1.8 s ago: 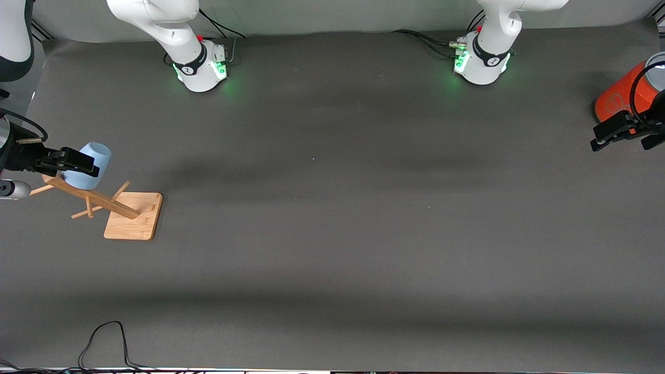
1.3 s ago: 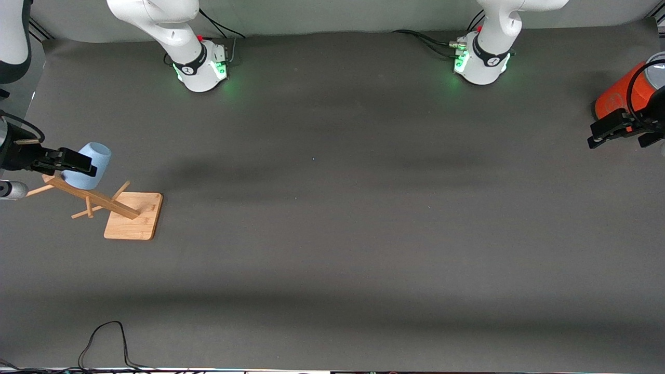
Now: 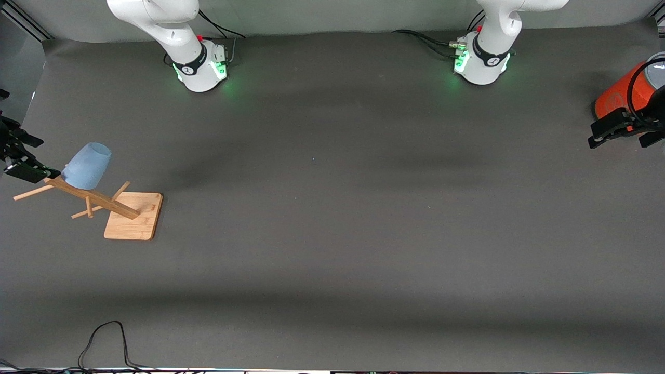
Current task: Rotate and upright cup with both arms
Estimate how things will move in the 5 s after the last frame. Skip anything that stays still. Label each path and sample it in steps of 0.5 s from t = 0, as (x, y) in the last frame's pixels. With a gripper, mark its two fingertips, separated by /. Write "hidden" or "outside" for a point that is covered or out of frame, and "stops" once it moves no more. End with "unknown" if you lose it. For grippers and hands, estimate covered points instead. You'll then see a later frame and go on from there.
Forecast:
light blue cup: (88, 165) (88, 165) (89, 165) (89, 165) (96, 162) (134, 145) (172, 127) (236, 124) (310, 146) (351, 161) (356, 165)
robot's right gripper: (42, 146)/(57, 174) (69, 155)/(82, 181) (84, 156)/(97, 181) (86, 158)/(96, 179) (85, 157)/(96, 178) (99, 140)/(111, 161) (151, 120)/(162, 143) (235, 114)/(242, 138) (311, 137)/(312, 162) (350, 152)/(347, 174) (357, 159)/(353, 179)

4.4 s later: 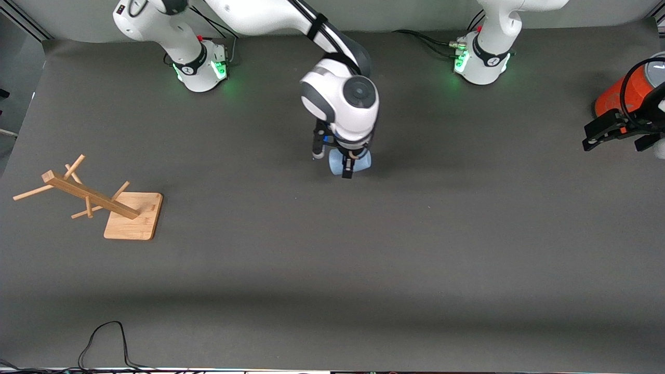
light blue cup: (350, 160) (355, 164) (361, 168) stops
robot's left gripper: (586, 147)/(636, 147) (587, 151)/(636, 150) (581, 153)/(628, 151) (574, 153)/(620, 151) (553, 148)/(597, 148) (521, 146)/(563, 147) (444, 149)/(483, 145) (376, 153)/(409, 146) (343, 160)/(369, 151) (339, 166)/(363, 157) (352, 168)/(364, 164)
robot's right gripper: (347, 151)/(345, 173) (357, 159)/(353, 178) (357, 159)/(353, 181) (357, 160)/(353, 183) (358, 155)/(354, 180) (314, 132)/(317, 164) (226, 133)/(241, 167) (126, 144)/(151, 173) (72, 154)/(102, 173) (54, 168)/(89, 175) (50, 179)/(89, 178)

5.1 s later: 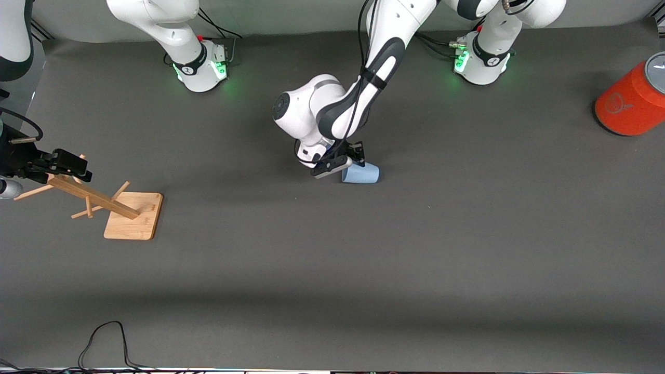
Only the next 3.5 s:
light blue cup: (361, 172) hidden hidden (341, 162) stops
robot's left gripper: (355, 167)/(363, 164) (357, 162)/(359, 161) (360, 167)/(362, 167) (352, 162)/(354, 162) (342, 159)/(355, 157) (346, 160)/(375, 157) (427, 180)/(463, 177) (550, 166)/(592, 165)

